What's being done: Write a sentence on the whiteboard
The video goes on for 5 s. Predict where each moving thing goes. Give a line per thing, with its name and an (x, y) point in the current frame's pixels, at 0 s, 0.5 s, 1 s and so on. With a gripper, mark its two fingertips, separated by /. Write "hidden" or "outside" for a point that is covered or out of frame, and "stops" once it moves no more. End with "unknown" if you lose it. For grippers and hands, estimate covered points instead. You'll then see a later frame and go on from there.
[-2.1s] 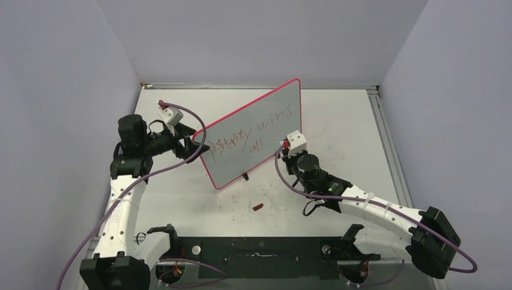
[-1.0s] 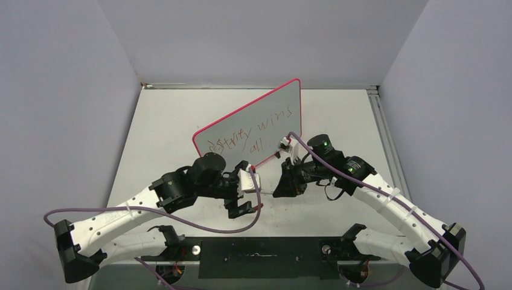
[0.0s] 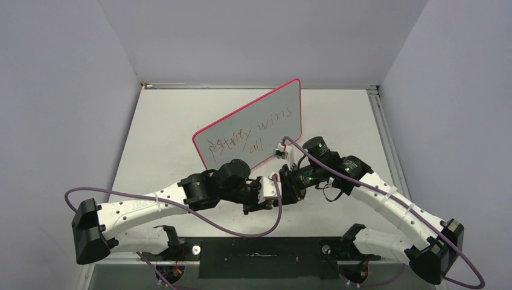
white marker pen: hidden (285, 203) (286, 203) (286, 203) (286, 203) (291, 195) (296, 187) (300, 180) (304, 177) (308, 174) (292, 186)
robot's left gripper: (272, 205)/(272, 207) (273, 208)/(273, 211) (272, 207)/(272, 209) (272, 209)/(272, 211) (272, 209)/(272, 211) (271, 209)/(271, 211) (269, 195)/(273, 213) (253, 197)/(263, 208) (258, 202)/(263, 210) (260, 205)/(261, 206) (257, 206)/(258, 207)
robot's right gripper: (274, 203)/(275, 201) (276, 192)/(284, 180) (278, 205)/(282, 198) (277, 203)/(279, 199) (278, 205)/(280, 202) (278, 206)/(280, 203) (282, 195)/(284, 193) (304, 175)/(307, 174) (306, 173)/(310, 172) (306, 173)/(310, 172) (290, 180)/(292, 179)

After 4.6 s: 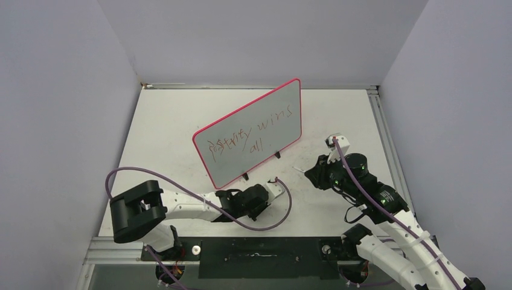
white marker pen: (308, 174) (286, 190) (278, 203) (278, 203) (278, 203) (276, 205) (275, 208) (274, 211) (271, 212) (267, 211) (271, 190)
red marker cap: hidden (256, 209) (257, 208) (257, 209) (257, 209) (256, 211) (256, 215) (256, 219) (252, 219) (247, 216) (252, 189)
robot's left gripper: (261, 206)/(262, 207) (257, 206)/(258, 208) (257, 208)/(258, 209) (257, 208)/(258, 210) (257, 208)/(258, 210) (257, 209)/(258, 211) (258, 214)/(258, 216) (258, 216)/(259, 218) (253, 217)/(254, 219) (252, 186)/(260, 206) (237, 159)/(250, 167)
robot's right gripper: (306, 173)/(309, 172) (284, 188)/(285, 187) (279, 200)/(281, 198) (279, 201)/(281, 199) (280, 200)/(281, 199) (278, 202)/(279, 201) (275, 205)/(277, 204) (272, 211)/(272, 209) (268, 213)/(268, 212) (266, 211)/(266, 209) (274, 187)/(274, 185)

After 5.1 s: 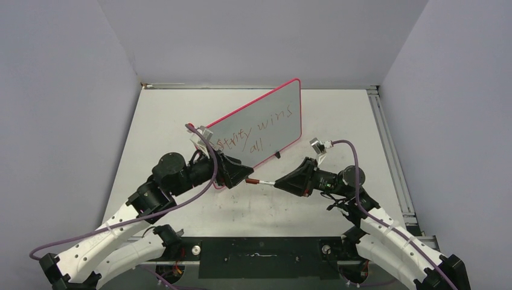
white marker pen: (272, 183) (273, 180) (274, 177) (274, 175) (274, 175) (274, 175) (276, 173) (278, 171) (281, 168) (288, 183) (293, 200)
red marker cap: (253, 181) (254, 177) (255, 173) (255, 170) (255, 171) (255, 170) (257, 168) (258, 166) (264, 162) (274, 175) (280, 191)
robot's left gripper: (241, 161)/(252, 168) (250, 166)/(259, 170) (254, 166)/(258, 169) (252, 166)/(257, 169) (252, 164)/(256, 167) (256, 166)/(257, 167) (258, 165)/(259, 166) (262, 163)/(262, 164) (262, 162)/(265, 165) (242, 133)/(257, 145) (174, 107)/(201, 108)
robot's right gripper: (275, 184)/(275, 182) (276, 178)/(276, 176) (277, 176)/(277, 174) (277, 176)/(277, 174) (277, 177)/(277, 175) (277, 175)/(277, 173) (278, 174)/(278, 172) (279, 172)/(279, 170) (279, 169)/(279, 167) (289, 186)/(292, 186) (290, 183)/(311, 184)

